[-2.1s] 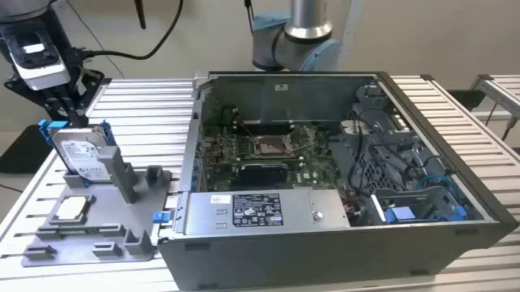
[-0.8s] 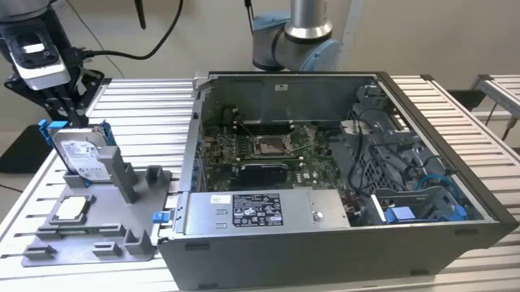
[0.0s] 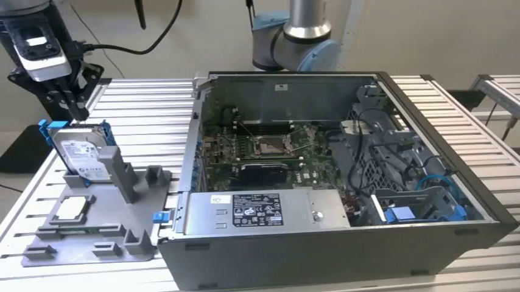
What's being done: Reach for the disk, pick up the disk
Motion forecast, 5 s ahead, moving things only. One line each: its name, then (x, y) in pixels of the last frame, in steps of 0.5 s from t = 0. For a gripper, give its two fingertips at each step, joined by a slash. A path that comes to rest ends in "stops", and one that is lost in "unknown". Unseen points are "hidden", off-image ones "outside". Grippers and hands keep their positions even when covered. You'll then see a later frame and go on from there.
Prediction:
gripper: (94, 128)/(94, 128) (86, 125)/(86, 125) (75, 124)/(75, 124) (63, 124)/(63, 124) (58, 125)/(58, 125) stops

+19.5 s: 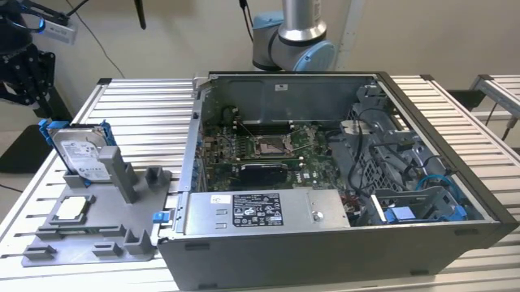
gripper: (54, 127)/(54, 127) (56, 127)/(56, 127) (60, 127)/(60, 127) (70, 107)/(45, 140) (71, 110)/(47, 143) (73, 114)/(50, 147) (75, 118)/(53, 151) (76, 121)/(56, 155) stops

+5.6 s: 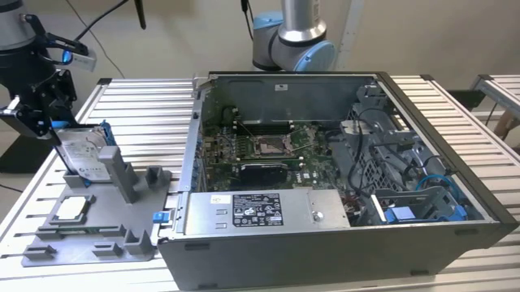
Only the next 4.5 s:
gripper: (78, 125)/(58, 159) (79, 127)/(59, 161) (80, 129)/(61, 163) (82, 133)/(64, 166) (82, 135)/(65, 169) (82, 136)/(66, 170) (83, 137)/(68, 171) stops

